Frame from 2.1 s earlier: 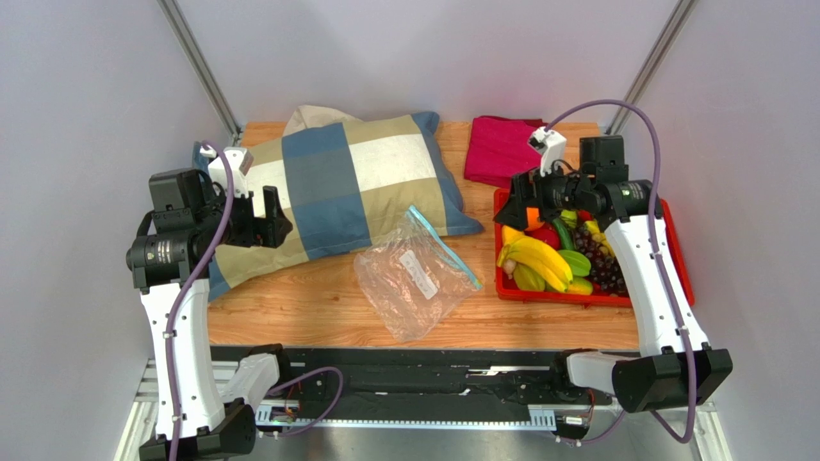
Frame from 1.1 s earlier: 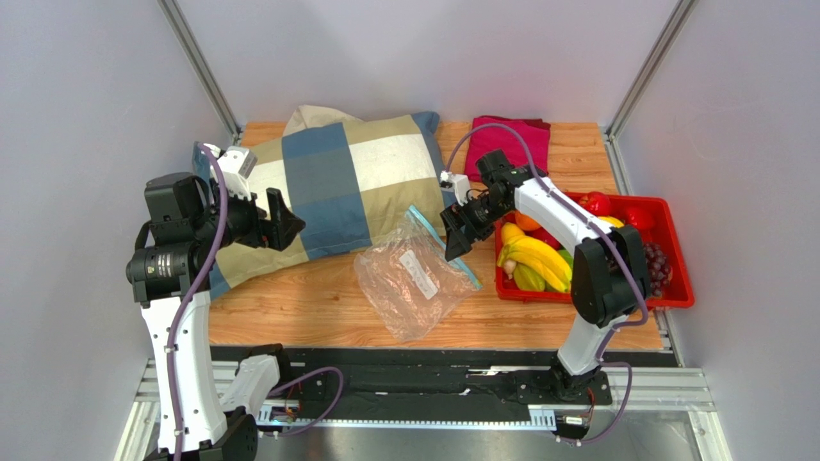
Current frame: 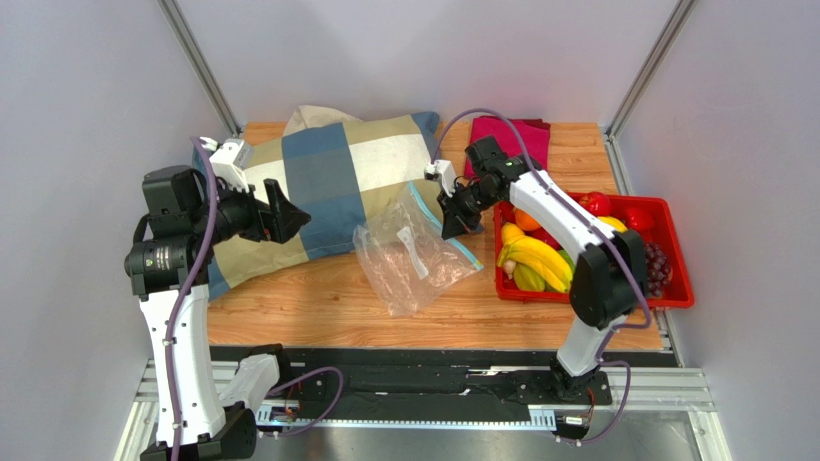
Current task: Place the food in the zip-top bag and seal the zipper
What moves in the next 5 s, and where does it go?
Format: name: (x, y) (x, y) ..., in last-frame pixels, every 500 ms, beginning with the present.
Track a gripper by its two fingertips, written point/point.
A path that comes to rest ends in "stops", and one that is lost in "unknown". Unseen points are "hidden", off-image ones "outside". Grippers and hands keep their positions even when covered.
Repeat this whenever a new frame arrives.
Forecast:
clear zip-top bag: (414, 252) (381, 251) (401, 289) (398, 288) (396, 289) (398, 292) (405, 296) (415, 302) (411, 296) (408, 293) (400, 286)
robot's left gripper: (275, 208)/(308, 214) (269, 200)/(302, 211) (317, 230)/(340, 246) (372, 234)/(385, 246) (390, 251)/(402, 261) (396, 267)/(402, 271) (365, 241)/(365, 241) (359, 240)/(359, 240) (396, 246)/(410, 257) (401, 266)/(414, 275) (387, 258)/(387, 258)
robot's right gripper: (443, 237)/(443, 237) (434, 266)/(434, 266) (427, 269)/(427, 269) (416, 263)/(416, 263) (411, 263)/(411, 263) (411, 268)/(411, 268) (436, 283)/(436, 283) (444, 292)/(444, 292) (433, 279)/(433, 279) (425, 275)/(425, 275) (427, 271)/(427, 271)

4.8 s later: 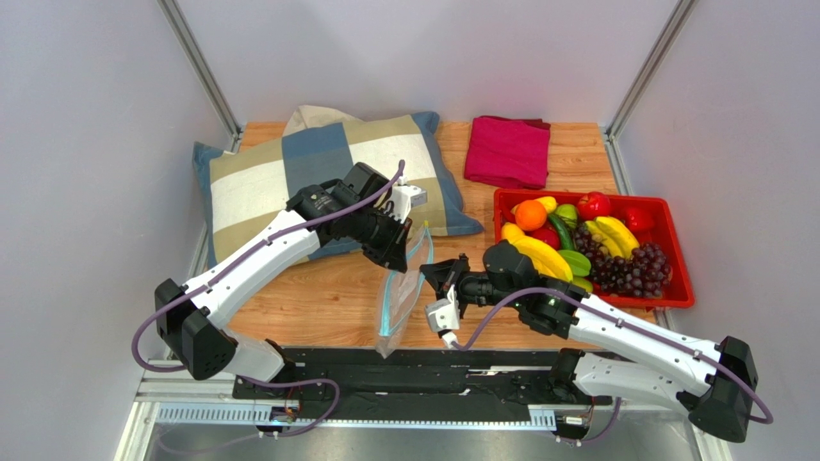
clear zip-top bag: (406, 289) (387, 280) (388, 278) (407, 263) (407, 262) (407, 262) (407, 262) (407, 261) (412, 258) (410, 270) (411, 295)
yellow banana bunch: (537, 261) (537, 261) (537, 261) (537, 261) (537, 261) (537, 261) (533, 243) (492, 217) (451, 231) (439, 255) (425, 295)
robot's left gripper: (405, 268)/(405, 268) (371, 252)/(371, 252) (393, 254)/(393, 254) (410, 242)/(410, 242) (412, 240)/(412, 240) (412, 241)/(412, 241) (412, 241)/(412, 241) (411, 239)/(411, 239) (416, 234)/(416, 234) (420, 238)/(420, 238) (433, 249)/(433, 249)
robot's right gripper: (420, 271)/(420, 271) (428, 283)/(428, 283) (436, 281)/(429, 257) (486, 256)/(503, 220) (547, 269)/(573, 255) (551, 275)/(572, 267) (556, 262)/(561, 261) (525, 236)/(530, 231) (494, 234)/(498, 228) (472, 252)/(474, 245) (456, 277)/(454, 270)

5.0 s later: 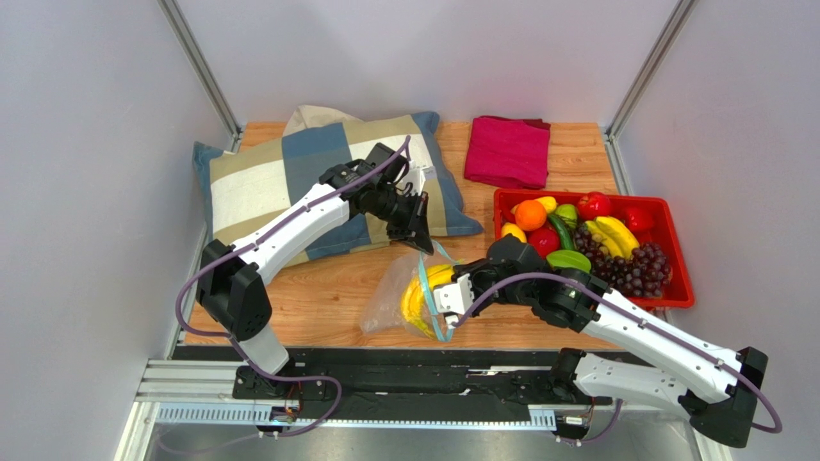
clear zip-top bag: (411, 297) (406, 307) (406, 310) (419, 278) (416, 275) (413, 277) (411, 266) (400, 272) (408, 265) (422, 262) (426, 259)
yellow banana bunch: (424, 298) (419, 314) (415, 322) (429, 278) (428, 274) (422, 274) (411, 268) (398, 270) (395, 272) (408, 271) (408, 270)
robot's left gripper: (433, 250)/(433, 250) (435, 260)/(435, 260) (439, 258)/(439, 258) (434, 240)/(434, 240) (432, 239)/(432, 239) (424, 242)/(424, 242) (401, 224)/(401, 224) (402, 249)/(402, 249) (413, 238)/(413, 238) (414, 231)/(418, 231) (418, 234)/(418, 234)
robot's right gripper: (455, 281)/(454, 273) (444, 288)/(441, 281) (438, 291)/(433, 284) (463, 272)/(467, 234) (462, 296)/(474, 277) (453, 288)/(453, 288) (453, 258)/(453, 258) (437, 263)/(456, 258) (439, 260)/(439, 260) (462, 249)/(462, 249) (478, 225)/(507, 214)

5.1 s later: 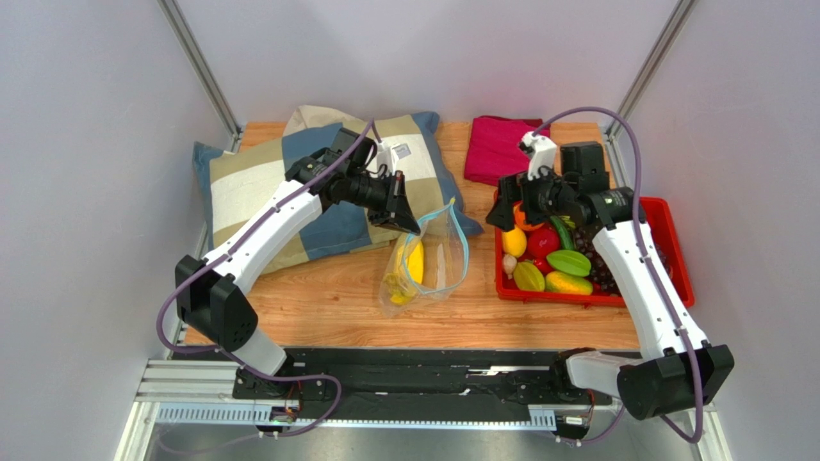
orange: (530, 215) (530, 215) (530, 215) (530, 212) (518, 201) (458, 231) (430, 264) stops
robot's left gripper: (420, 231)/(420, 231) (431, 217)/(431, 217) stops
robot's right gripper: (488, 220)/(518, 209) (513, 213)/(546, 205) (514, 212)/(545, 203) (521, 218)/(544, 212) (515, 197)/(537, 187) (458, 240)/(473, 220) (470, 224)/(496, 203) (579, 192)/(615, 194) (585, 196)/(620, 204) (577, 201)/(605, 210) (585, 192)/(607, 200)

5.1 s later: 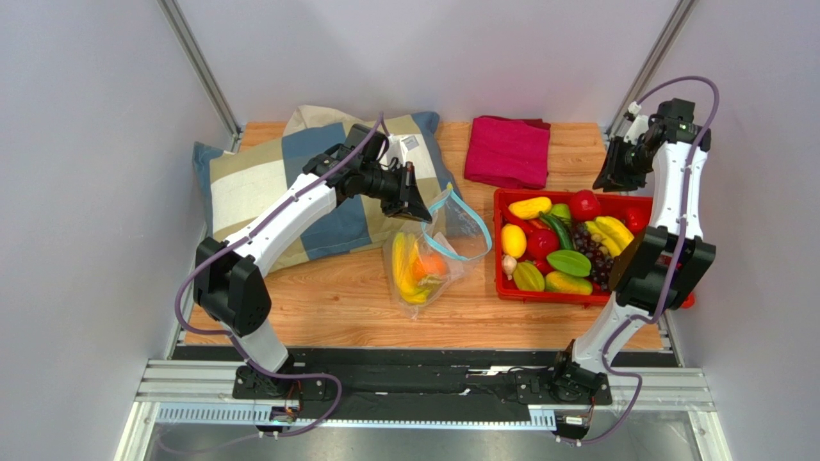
red apple: (584, 205) (588, 207) (587, 207) (588, 207) (553, 186) (485, 221) (449, 255) (447, 264) stops
robot's right gripper: (596, 187)/(604, 189) (582, 193)/(617, 199) (571, 198)/(605, 201) (575, 205)/(602, 206) (552, 175)/(578, 173) (447, 231)/(461, 211) (463, 209)/(488, 189) (586, 214)/(619, 205) (629, 261)/(667, 254) (634, 269)/(668, 275) (634, 271)/(647, 275)

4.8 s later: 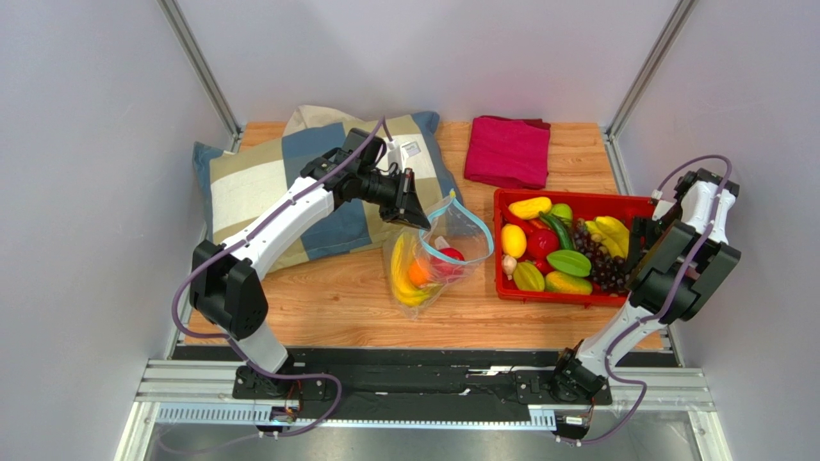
dark red grape bunch: hidden (644, 254) (620, 205) (503, 188) (464, 209) (477, 231) (461, 224) (451, 231) (448, 241) (444, 241) (438, 242)
robot's right gripper: (628, 270)/(657, 279) (639, 267)/(641, 267) (632, 213)/(634, 214) (497, 198)/(499, 197) (470, 227)/(472, 226) (495, 243)/(496, 241) (476, 229)/(477, 227) (460, 238)/(461, 236) (447, 249)/(452, 244) (477, 234)/(490, 227) (482, 249)/(483, 249)

